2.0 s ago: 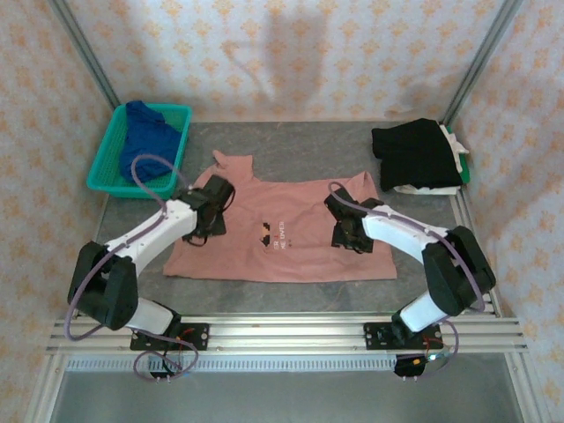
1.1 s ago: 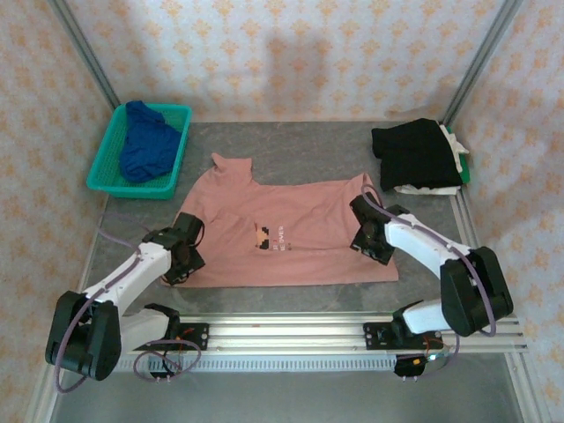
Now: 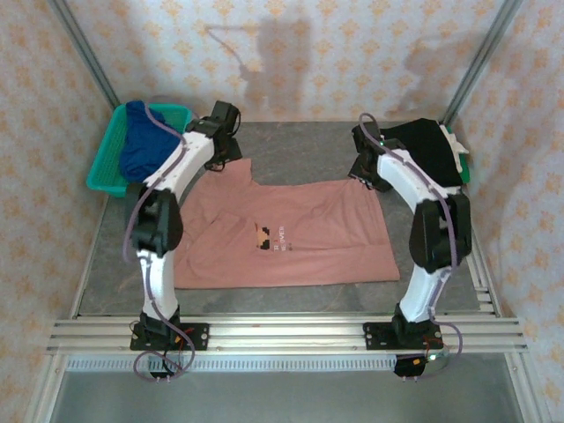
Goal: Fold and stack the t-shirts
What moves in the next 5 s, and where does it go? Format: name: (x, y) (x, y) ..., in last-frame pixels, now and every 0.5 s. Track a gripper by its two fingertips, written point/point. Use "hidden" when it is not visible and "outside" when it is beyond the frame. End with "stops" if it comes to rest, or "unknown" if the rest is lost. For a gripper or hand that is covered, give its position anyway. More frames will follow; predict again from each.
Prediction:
pink t-shirt: (279, 230) (279, 230) (279, 230) (280, 223) (281, 227) (284, 241) (284, 241) (283, 240) (279, 232) (282, 234) (285, 237)
robot's left gripper: (212, 162)/(230, 156) (208, 165)/(223, 161) (219, 163)/(219, 163) (205, 147)/(205, 147) (206, 161)/(206, 161) (193, 209)/(193, 209) (202, 211)/(202, 211) (205, 196)/(205, 195) (212, 157)/(213, 157) (213, 155)/(213, 155) (208, 178)/(208, 178)
robot's right gripper: (360, 175)/(378, 184) (356, 173)/(368, 177) (365, 172)/(365, 172) (379, 173)/(379, 173) (377, 182)/(377, 182) (382, 211)/(387, 212) (370, 214)/(378, 218) (366, 221)/(376, 227) (378, 196)/(378, 196) (385, 175)/(385, 175) (387, 200)/(387, 200)

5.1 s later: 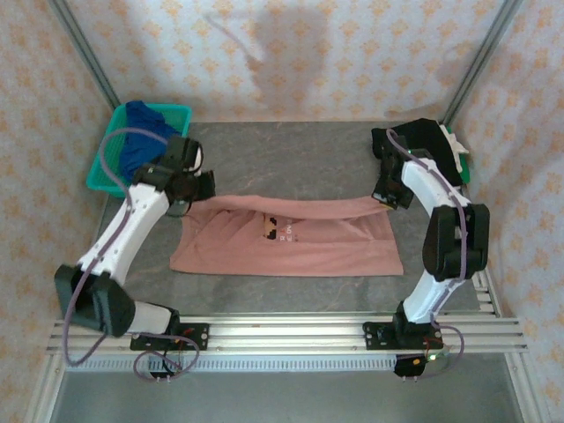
robot's left gripper: (207, 190)/(207, 190) (209, 236)/(209, 235) (210, 246)/(210, 246) (202, 254)/(218, 250) (215, 240)/(230, 237) (233, 240)/(233, 240) (245, 267)/(256, 267) (236, 234)/(250, 232) (241, 268)/(252, 267) (230, 240)/(246, 238) (187, 235)/(204, 229)
robot's right gripper: (389, 205)/(389, 205) (390, 230)/(396, 232) (383, 229)/(390, 232) (392, 233)/(397, 235) (374, 224)/(380, 227) (373, 220)/(379, 222) (370, 219)/(376, 221) (351, 219)/(357, 221) (350, 219)/(356, 220) (350, 222)/(356, 224) (371, 229)/(381, 231)

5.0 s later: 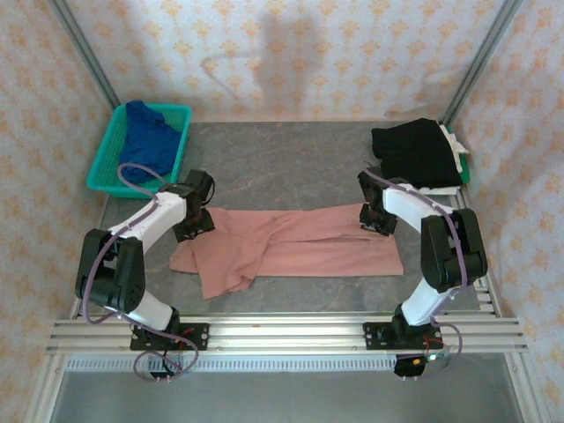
robot's left gripper: (186, 235)/(204, 229) (196, 230)/(196, 230) (191, 210)/(191, 210) (193, 191)/(193, 191) (181, 201)/(198, 195) (199, 254)/(215, 249) (201, 255)/(210, 251) (199, 255)/(204, 253) (194, 246)/(194, 246) (196, 248)/(196, 248) (195, 268)/(206, 264)
robot's right gripper: (371, 228)/(381, 231) (376, 230)/(382, 232) (382, 226)/(382, 226) (382, 216)/(382, 216) (373, 221)/(378, 223) (377, 226)/(382, 227) stops

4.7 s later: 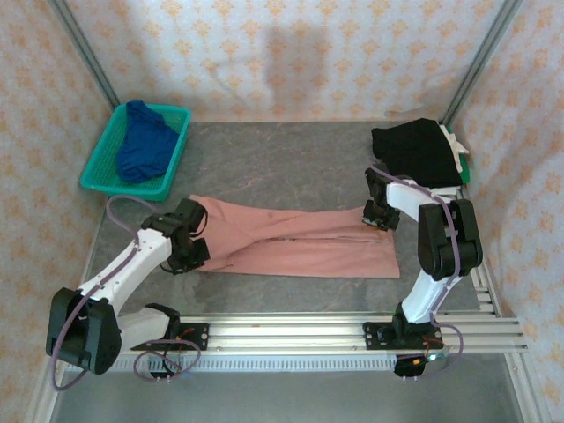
pink t-shirt: (284, 241) (284, 241) (283, 242) (282, 242) (282, 243) (283, 243) (281, 243) (294, 228) (306, 218) (303, 218) (298, 219)
robot's left gripper: (197, 264)/(197, 264) (197, 245)/(210, 240) (202, 219)/(211, 216) (197, 213)/(207, 208) (209, 234)/(223, 230) (213, 253)/(218, 252) (200, 248)/(219, 242) (224, 212)/(239, 207) (265, 156)/(280, 151) (256, 144)/(281, 136) (264, 159)/(287, 149)
robot's right gripper: (377, 226)/(380, 227) (370, 221)/(374, 222) (371, 216)/(373, 216) (374, 216)/(379, 218) (373, 239)/(386, 244) (387, 236)/(388, 236) (383, 221)/(383, 221) (362, 226)/(367, 228) (351, 244)/(359, 246) (329, 242)/(340, 244) (317, 236)/(326, 237)

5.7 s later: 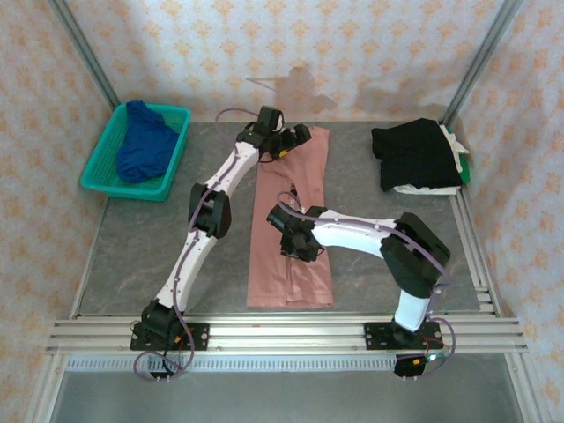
pink t-shirt: (291, 219) (291, 219) (291, 219) (291, 219) (291, 218) (291, 213) (291, 193) (292, 183) stops
robot's left gripper: (287, 148)/(307, 137) (243, 156)/(270, 146) (228, 278)/(253, 278) (243, 301)/(260, 300) (246, 301)/(248, 301) (270, 271)/(270, 271) (256, 210)/(256, 210) (259, 190)/(259, 190) (255, 184)/(255, 184) (251, 184)/(262, 179) (242, 211)/(257, 206)
robot's right gripper: (290, 251)/(301, 254) (327, 271)/(342, 275) (324, 298)/(337, 302) (325, 296)/(339, 300) (326, 296)/(338, 299) (326, 277)/(327, 277) (330, 214)/(330, 214) (324, 192)/(324, 192) (326, 184)/(326, 184) (322, 181)/(330, 184) (332, 216)/(342, 219)

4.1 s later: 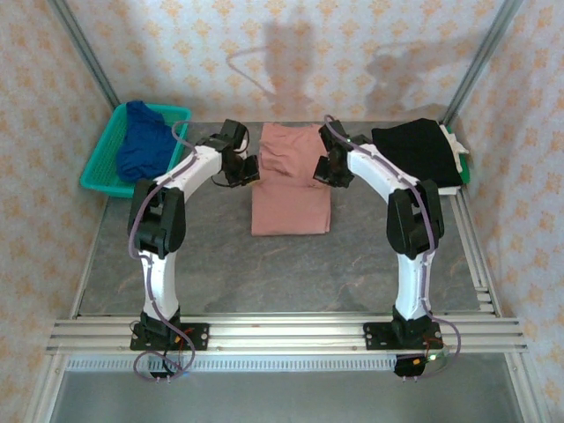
robot's left gripper: (256, 180)/(256, 180) (246, 183)/(260, 178) (249, 225)/(263, 220) (257, 233)/(266, 229) (262, 229)/(262, 229) (258, 228)/(258, 228) (258, 229)/(259, 229) (246, 231)/(261, 226) (255, 227)/(264, 223) (259, 228)/(259, 228) (256, 209)/(256, 209)
robot's right gripper: (326, 182)/(326, 182) (322, 180)/(334, 184) (331, 227)/(339, 230) (324, 226)/(330, 229) (327, 227)/(328, 227) (336, 223)/(336, 223) (337, 225)/(342, 227) (318, 221)/(335, 226) (317, 225)/(330, 231) (325, 229)/(325, 229) (326, 210)/(326, 210)

